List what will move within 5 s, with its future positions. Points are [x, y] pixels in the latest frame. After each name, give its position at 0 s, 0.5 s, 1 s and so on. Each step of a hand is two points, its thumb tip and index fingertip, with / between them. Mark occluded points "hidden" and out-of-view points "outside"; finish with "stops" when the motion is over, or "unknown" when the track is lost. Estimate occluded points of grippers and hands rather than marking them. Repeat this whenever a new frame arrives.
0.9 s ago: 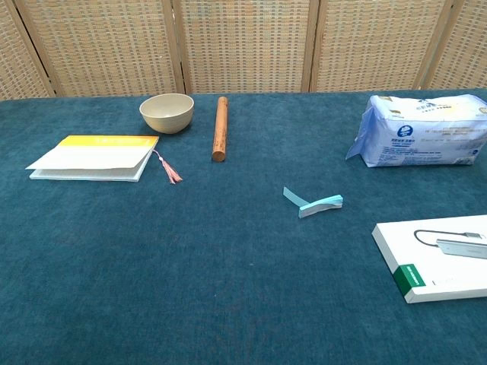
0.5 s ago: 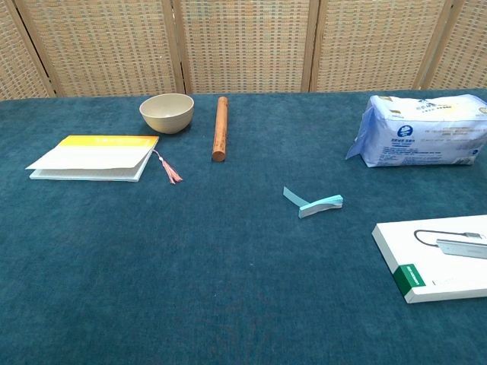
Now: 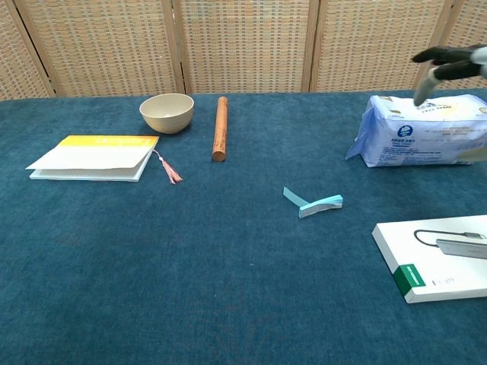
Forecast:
light blue sticky note pad: [320, 206] [320, 206] [320, 206] [320, 206] [321, 206] [316, 193] [290, 164] [255, 146] [238, 147] [239, 148] [243, 147]
single light blue sticky note: [296, 198] [296, 198] [296, 198] [296, 198] [298, 198] [292, 184] [264, 157] [229, 140] [211, 138] [214, 137] [220, 136]
left robot hand: outside outside outside outside outside outside [80, 148]/[116, 59] [144, 145]/[177, 75] [193, 149]/[215, 102] [209, 140]/[220, 116] [214, 133]/[217, 124]
right robot hand: [457, 157]/[417, 103] [368, 179]/[349, 155] [349, 198]/[334, 180] [334, 208]/[323, 193] [329, 207]/[325, 199] [324, 193]/[321, 187] [298, 163]/[295, 158] [264, 145]/[261, 139] [247, 146]/[245, 140] [248, 147]/[246, 141] [252, 146]/[251, 139]

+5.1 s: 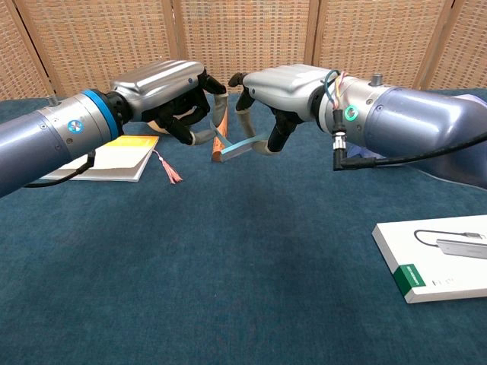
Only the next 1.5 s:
light blue sticky note pad: [244, 147] [250, 141] [283, 140] [292, 184]
single light blue sticky note: [221, 136] [225, 137] [150, 142] [110, 183]
left robot hand: [215, 132]/[216, 125] [215, 134]/[215, 128] [138, 138]/[139, 133] [77, 149]/[107, 71]
right robot hand: [253, 145]/[252, 139] [259, 141]/[257, 135] [292, 139]/[289, 133] [333, 154]/[298, 85]

